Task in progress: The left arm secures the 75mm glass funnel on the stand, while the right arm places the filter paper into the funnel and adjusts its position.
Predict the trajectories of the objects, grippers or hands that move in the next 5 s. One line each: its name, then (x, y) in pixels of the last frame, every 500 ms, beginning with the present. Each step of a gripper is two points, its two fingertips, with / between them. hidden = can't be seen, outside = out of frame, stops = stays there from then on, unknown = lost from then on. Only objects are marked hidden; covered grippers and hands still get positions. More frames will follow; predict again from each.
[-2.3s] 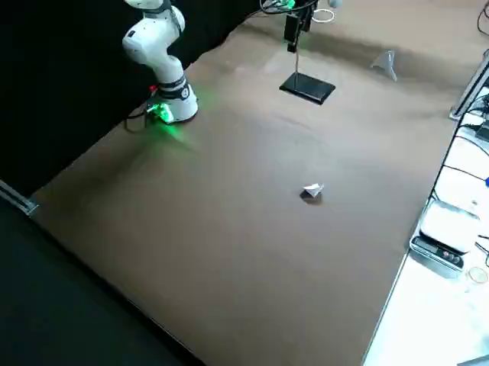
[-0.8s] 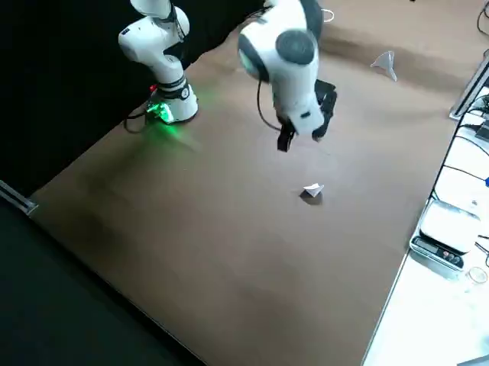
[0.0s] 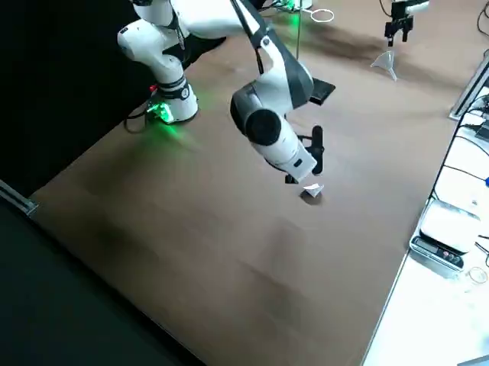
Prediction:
white folded filter paper: (313, 190) hidden hidden hidden hidden hidden hidden hidden (297, 111) (304, 91) (305, 85)
left gripper: (290, 182)/(299, 165) (295, 193)/(303, 175) (300, 203)/(308, 185) (301, 204)/(308, 189) (303, 204)/(307, 193) (302, 198)/(305, 190) (301, 191)/(304, 186) (300, 155)/(303, 151) (300, 114)/(302, 111) (306, 94)/(308, 91) (307, 88)/(309, 85)
right gripper: (390, 46)/(405, 41) (389, 48)/(403, 43) (387, 50)/(402, 46) (391, 49)/(402, 45) (394, 49)/(401, 44) (391, 48)/(401, 46) (388, 47)/(401, 47) (388, 50)/(400, 50) (388, 53)/(399, 53) stops

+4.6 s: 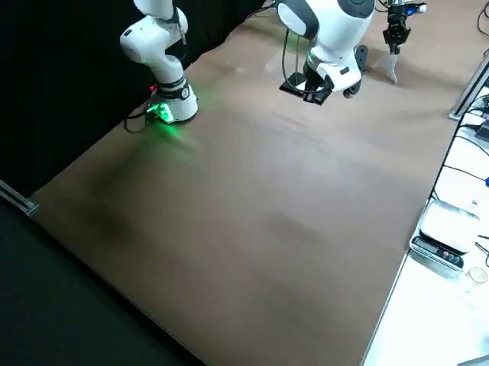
clear glass funnel: (387, 65) (387, 65) (388, 65) (388, 66) (388, 52) (388, 37) hidden hidden hidden hidden hidden
right gripper: (393, 54)/(397, 54) (392, 55)/(396, 55) (393, 55)/(396, 55) (393, 55)/(397, 55) (394, 41)/(397, 41) (394, 25)/(397, 25) outside outside outside outside outside

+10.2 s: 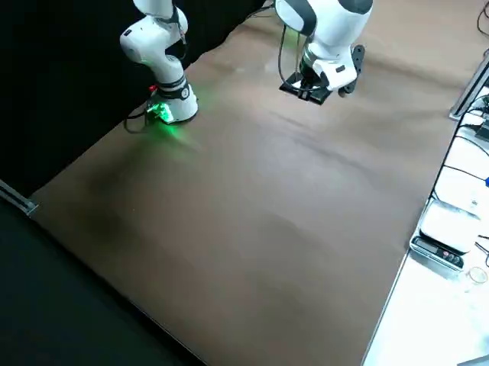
white folded filter paper: (302, 85) (301, 81) (302, 73) (313, 39) (322, 11) hidden hidden hidden hidden hidden (320, 7)
clear glass funnel: hidden hidden hidden hidden hidden (323, 2) (323, 5) (322, 9) (322, 13) stops
left gripper: (304, 88)/(306, 85) (303, 86)/(305, 83) (303, 79)/(305, 75) (311, 44)/(314, 41) (319, 16)/(322, 14) outside outside outside outside outside (323, 3)/(325, 2)

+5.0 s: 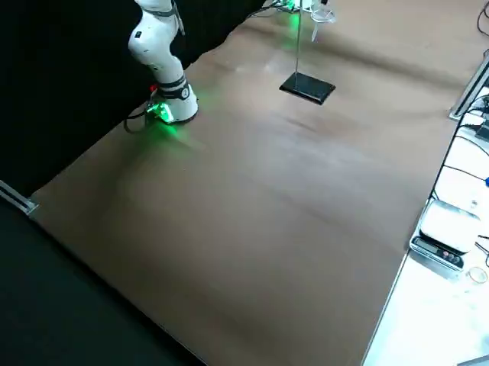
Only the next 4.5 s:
left gripper: (323, 3)/(325, 2) (325, 4)/(328, 2) (327, 4)/(330, 2) (328, 8)/(332, 5) (328, 17)/(333, 11) (326, 28)/(332, 19) (316, 42)/(324, 31) (306, 56)/(316, 43) (300, 64)/(312, 49) (298, 62)/(313, 44)

